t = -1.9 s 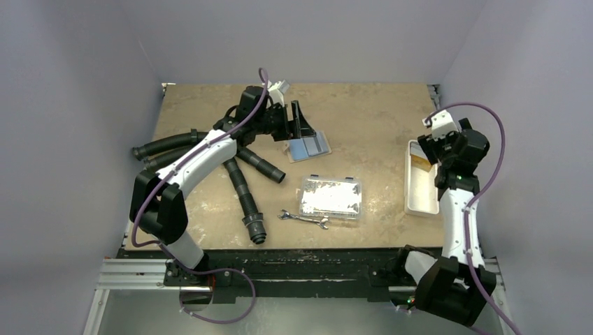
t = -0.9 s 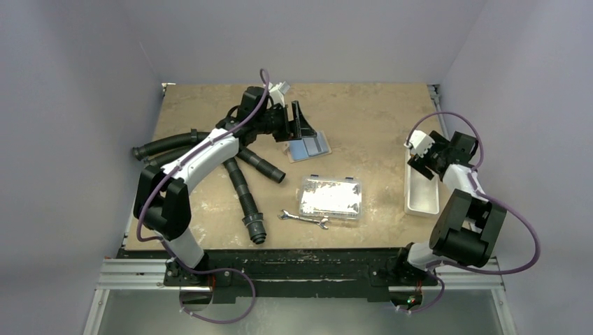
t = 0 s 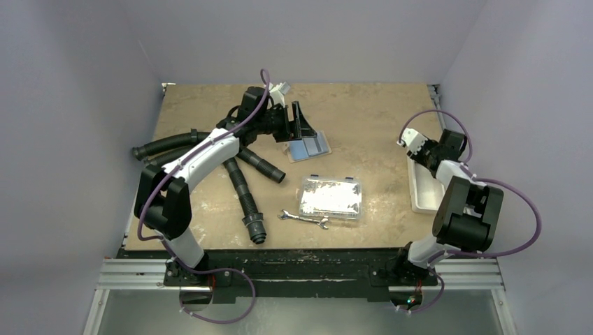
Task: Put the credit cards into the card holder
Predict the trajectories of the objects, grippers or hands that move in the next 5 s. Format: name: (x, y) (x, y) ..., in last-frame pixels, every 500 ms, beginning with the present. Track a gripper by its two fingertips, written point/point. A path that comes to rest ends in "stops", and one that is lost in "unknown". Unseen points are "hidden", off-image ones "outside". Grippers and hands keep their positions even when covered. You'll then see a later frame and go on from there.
orange credit card: hidden hidden hidden hidden hidden hidden hidden hidden (420, 156) (423, 156) (432, 151)
robot's right gripper: (424, 157)/(430, 150) (425, 156)/(428, 153) (425, 158)/(427, 156) (428, 159)/(429, 158) (427, 164)/(427, 164) (434, 161)/(434, 161) (432, 162)/(433, 162) (430, 161)/(431, 161) (430, 161)/(430, 160) (432, 158)/(432, 157) (434, 153)/(434, 153)

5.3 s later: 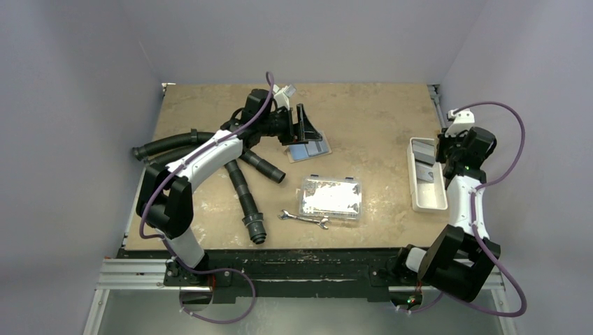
orange credit card: (438, 148) (437, 142) (407, 136) (347, 139) (313, 138) (300, 134) (296, 137) (299, 145) (302, 149) stops
robot's left gripper: (308, 141)/(321, 137) (308, 141)/(321, 137) (309, 141)/(322, 138) (304, 135)/(315, 131) (299, 141)/(306, 139) (301, 136)/(302, 135) (287, 152)/(288, 152) (295, 147)/(295, 146) (299, 149)/(300, 149) stops
robot's right gripper: (440, 146)/(440, 146) (438, 145)/(439, 145) (411, 138)/(411, 139) (344, 141)/(345, 141) (317, 137)/(317, 137) (312, 136)/(313, 137) (308, 134)/(314, 135) (315, 140)/(315, 140) stops

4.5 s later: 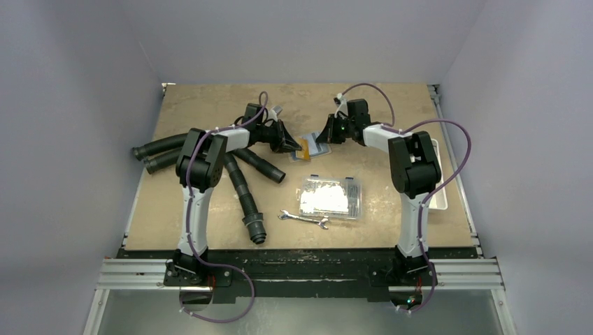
orange credit card: (302, 149) (304, 146) (305, 145) (307, 143) (309, 142) (313, 141) (315, 141) (315, 141) (314, 142) (310, 143) (308, 144)
robot's left gripper: (300, 149)/(301, 148) (302, 147)/(303, 147) (302, 145)/(302, 144) (305, 144)/(305, 143) (307, 143)/(308, 143) (312, 142)/(313, 141) (310, 142)/(316, 137) (310, 142)/(322, 138) (306, 142)/(321, 139) (305, 143)/(321, 142) (300, 144)/(316, 141)

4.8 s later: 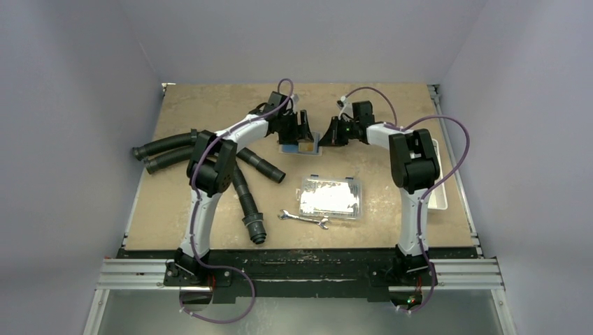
robot's left gripper: (298, 143)/(313, 140) (305, 145)/(322, 146) (295, 146)/(315, 146) (314, 151)/(333, 152) (318, 159)/(335, 158) (319, 161)/(336, 159) stops
robot's right gripper: (320, 144)/(320, 144) (321, 143)/(321, 143) (327, 142)/(332, 143) (366, 106)/(384, 101) (422, 136)/(438, 129) (432, 165)/(445, 154) (427, 167)/(440, 151) (429, 160)/(442, 144) (423, 158)/(432, 145) (425, 157)/(431, 148) (427, 153)/(432, 146)

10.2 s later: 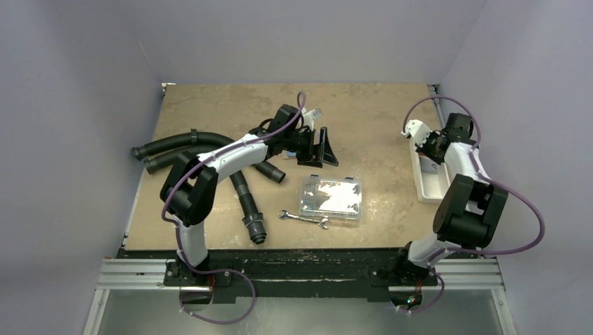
silver card with black stripe: (427, 153) (438, 143) (411, 137) (338, 139) (314, 131) (306, 140) (306, 142) (308, 143) (307, 145) (303, 145) (301, 145)
robot's left gripper: (322, 165)/(337, 162) (323, 164)/(338, 162) (321, 162)/(336, 161) (293, 140)/(307, 135) (294, 139)/(299, 137) (289, 146)/(290, 146) stops
robot's right gripper: (433, 154)/(433, 154) (436, 155)/(436, 155) (424, 147)/(424, 147) (341, 139)/(341, 139) (316, 130)/(316, 131) (308, 138)/(308, 138) (309, 143)/(309, 143) (311, 141)/(311, 141) (308, 144)/(308, 144) stops

